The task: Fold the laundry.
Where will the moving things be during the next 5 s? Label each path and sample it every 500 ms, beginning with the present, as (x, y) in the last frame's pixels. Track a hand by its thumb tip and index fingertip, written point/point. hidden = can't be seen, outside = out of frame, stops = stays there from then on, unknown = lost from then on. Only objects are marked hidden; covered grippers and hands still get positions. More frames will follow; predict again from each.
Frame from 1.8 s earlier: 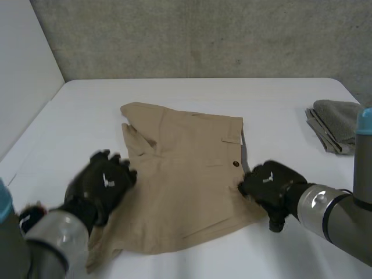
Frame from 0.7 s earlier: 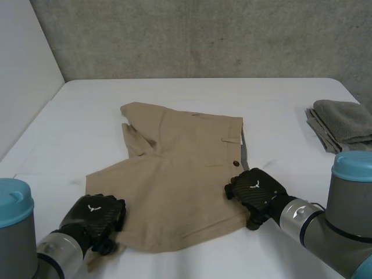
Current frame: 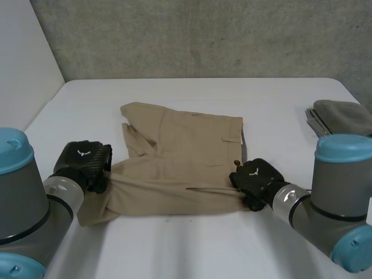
khaki shorts: (173, 167) (186, 181) (191, 186) (194, 170) (184, 59) (187, 82) (195, 145) (201, 195) stops
left hand: (102, 188)/(108, 169) (104, 202)/(120, 172) (108, 201)/(127, 167) (117, 166)/(131, 137) (82, 41)/(90, 27) (95, 55)/(104, 38) (123, 109)/(135, 84) (149, 152)/(163, 122) (164, 149)/(176, 126) (164, 149)/(175, 128) (164, 149)/(175, 129)
right hand: (249, 206)/(234, 184) (272, 216)/(244, 191) (281, 234)/(245, 200) (264, 174)/(244, 146) (270, 42)/(260, 29) (277, 83)/(261, 68) (284, 171)/(257, 148) (288, 241)/(253, 212) (285, 244)/(252, 213) (285, 246)/(253, 214) (285, 248)/(253, 216)

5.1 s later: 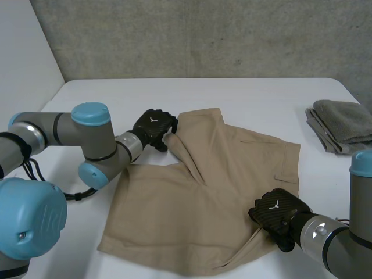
khaki shorts: (201, 196) (201, 197) (200, 197) (199, 196) (209, 181) (221, 161) (231, 145) (228, 146) (228, 145) (242, 147) (218, 146)
left hand: (164, 149)/(174, 130) (156, 138)/(164, 122) (136, 153)/(145, 136) (119, 175)/(135, 135) (133, 156)/(147, 120) (155, 128)/(164, 102) (171, 112)/(177, 90) (161, 148)/(170, 106) (154, 169)/(165, 114) (148, 153)/(158, 96) (165, 133)/(176, 79)
right hand: (285, 248)/(253, 216) (285, 248)/(252, 216) (284, 249)/(251, 217) (284, 245)/(253, 212) (285, 210)/(262, 180) (286, 168)/(271, 141) (288, 139)/(279, 116) (289, 166)/(283, 143) (294, 177)/(291, 162) (293, 155)/(276, 135) (219, 148)/(197, 117)

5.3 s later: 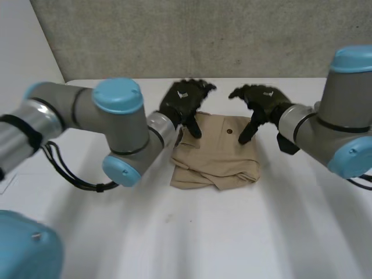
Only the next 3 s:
khaki shorts: (216, 151) (216, 152) (216, 152) (216, 151) (219, 148) (282, 119) (343, 90)
left hand: (198, 135)/(214, 88) (184, 133)/(204, 78) (173, 134)/(197, 73) (175, 146)/(199, 84) (176, 148)/(200, 86) (176, 150)/(199, 88) (176, 151)/(198, 90)
right hand: (242, 141)/(230, 96) (250, 155)/(238, 107) (250, 171)/(239, 122) (229, 187)/(219, 147) (234, 166)/(224, 139) (300, 124)/(290, 96) (360, 84)/(352, 56)

